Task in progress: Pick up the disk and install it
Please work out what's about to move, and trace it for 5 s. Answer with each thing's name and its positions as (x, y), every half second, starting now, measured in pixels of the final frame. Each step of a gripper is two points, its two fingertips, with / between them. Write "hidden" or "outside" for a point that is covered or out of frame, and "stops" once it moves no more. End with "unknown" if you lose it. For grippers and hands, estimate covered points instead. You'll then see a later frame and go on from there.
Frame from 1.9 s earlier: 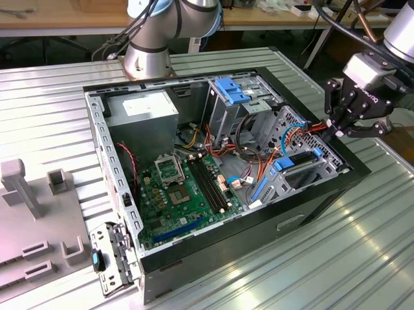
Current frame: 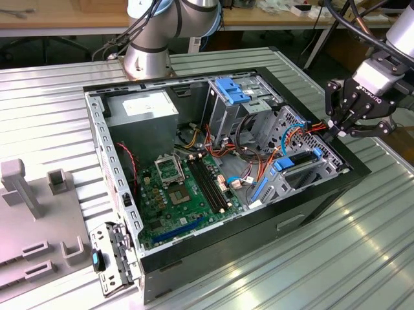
gripper: (331, 137)/(332, 138) (331, 137)/(331, 138) (331, 137)/(332, 138) (329, 135)/(336, 140) (332, 132)/(339, 137) (334, 129)/(341, 134) (334, 129)/(341, 133) (334, 129)/(342, 133) (334, 129)/(342, 133) (331, 127)/(345, 134) (330, 127)/(348, 134)

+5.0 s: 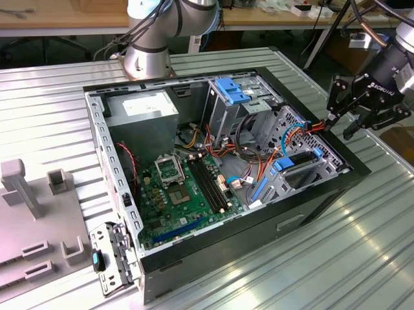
gripper: (330, 127)/(348, 134) (329, 126)/(350, 134) (327, 124)/(348, 131) (330, 125)/(341, 128) (331, 126)/(339, 128) (329, 126)/(340, 128) (329, 128)/(339, 128) (328, 128)/(338, 128) (325, 125)/(335, 125) stops

